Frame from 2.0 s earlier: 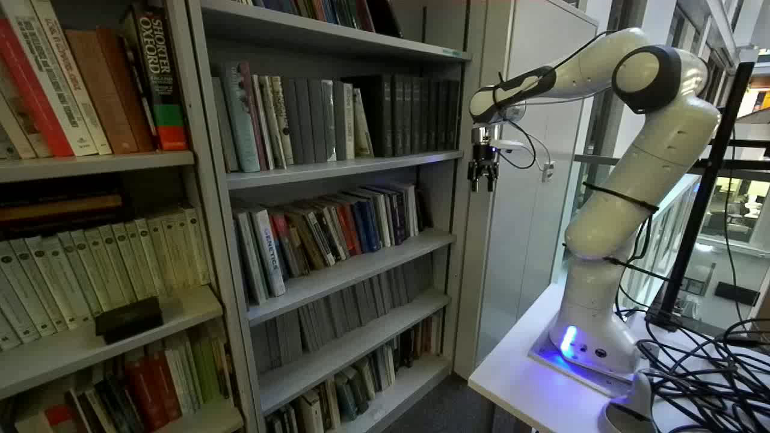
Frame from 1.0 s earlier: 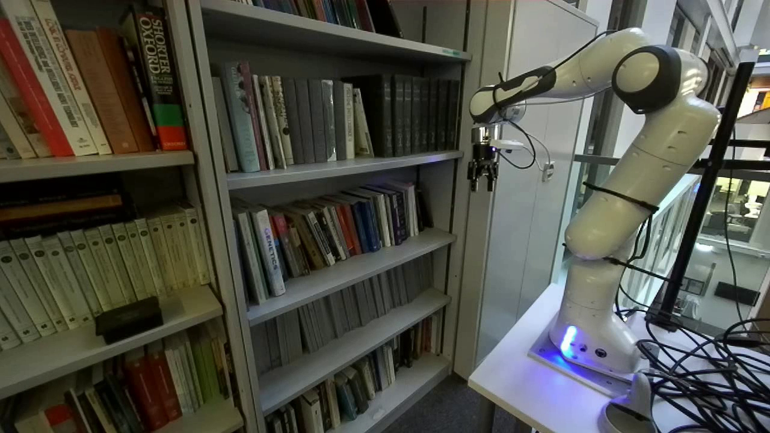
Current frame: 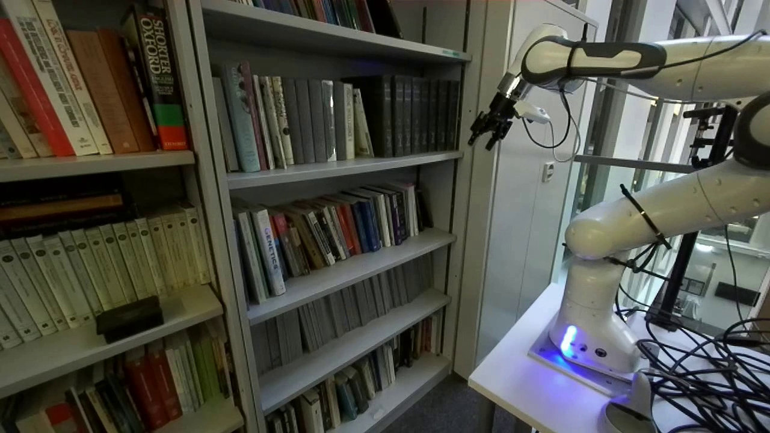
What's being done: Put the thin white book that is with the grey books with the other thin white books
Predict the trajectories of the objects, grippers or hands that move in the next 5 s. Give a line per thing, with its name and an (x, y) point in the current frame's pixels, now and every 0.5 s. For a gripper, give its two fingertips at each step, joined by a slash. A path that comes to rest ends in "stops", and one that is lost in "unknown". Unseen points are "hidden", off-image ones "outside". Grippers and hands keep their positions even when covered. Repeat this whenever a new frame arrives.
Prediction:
gripper: (487, 149)/(470, 147) (487, 152)/(469, 149) (478, 137)/(462, 136) (452, 108)/(439, 113) (443, 97)/(430, 107) (443, 97)/(430, 107) (434, 79)/(420, 90) (415, 55)/(396, 63) (395, 76)/(378, 87) (383, 97)/(367, 111) (382, 98)/(365, 111)

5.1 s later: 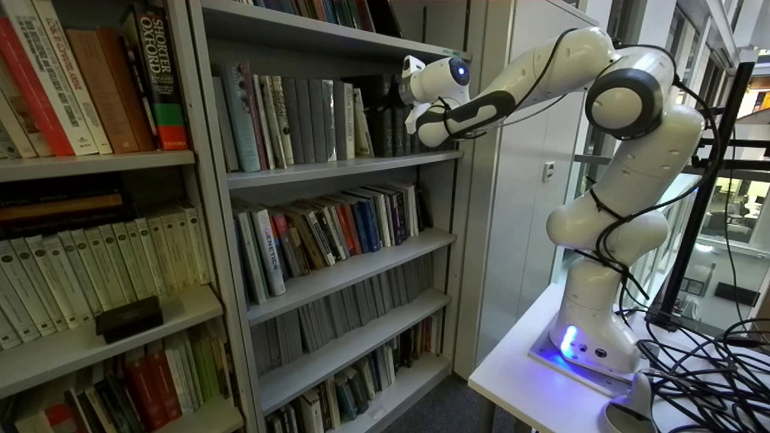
thin white book: (357, 121) (357, 121) (357, 121) (357, 121) (357, 121) (357, 121) (357, 121) (361, 119) (365, 115) (373, 108) (379, 110)
gripper: (381, 98)/(365, 111) (380, 99)/(364, 112) (374, 87)/(357, 101) (370, 103)/(353, 115) (373, 110)/(356, 121) (368, 112)/(358, 118) (363, 115)/(362, 116) (362, 115)/(361, 116) (371, 106)/(369, 107) (386, 100)/(384, 101) (399, 104)/(397, 104)

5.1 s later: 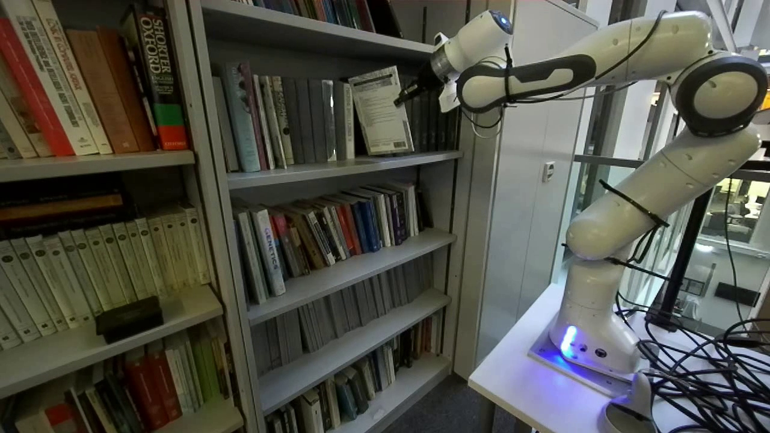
thin white book: (380, 111) (350, 100) (313, 109) (301, 105) (290, 101) (296, 101) (305, 102) (309, 106) (304, 110) (292, 104) (283, 103)
gripper: (397, 102)/(396, 103) (370, 90)/(369, 90) (334, 99)/(332, 99) (319, 93)/(318, 93) (313, 91)/(312, 91) (318, 93)/(316, 93) (330, 93)/(329, 94) (336, 96)/(335, 97) (330, 105)/(329, 105) (311, 90)/(310, 90) (304, 101)/(303, 101)

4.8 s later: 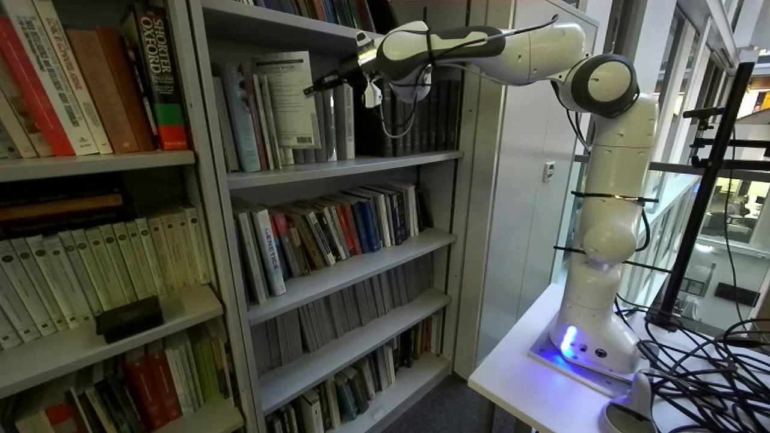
thin white book: (285, 101) (280, 106) (274, 112) (270, 117) (276, 118) (274, 120) (268, 121) stops
gripper: (305, 92)/(304, 92) (302, 110)/(300, 111) (297, 109)/(296, 109) (279, 109)/(277, 109) (287, 110)/(286, 110) (287, 113)/(285, 113) (275, 114)/(274, 114) (272, 114)/(270, 114) (271, 115)/(269, 115) (280, 129)/(269, 128) (294, 119)/(275, 123)

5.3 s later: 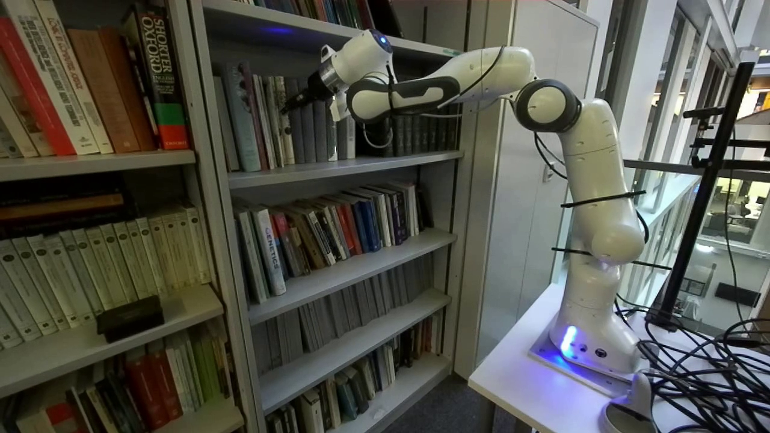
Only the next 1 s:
gripper: (300, 103)/(283, 110) (325, 100)/(312, 111) (372, 114)/(365, 127)

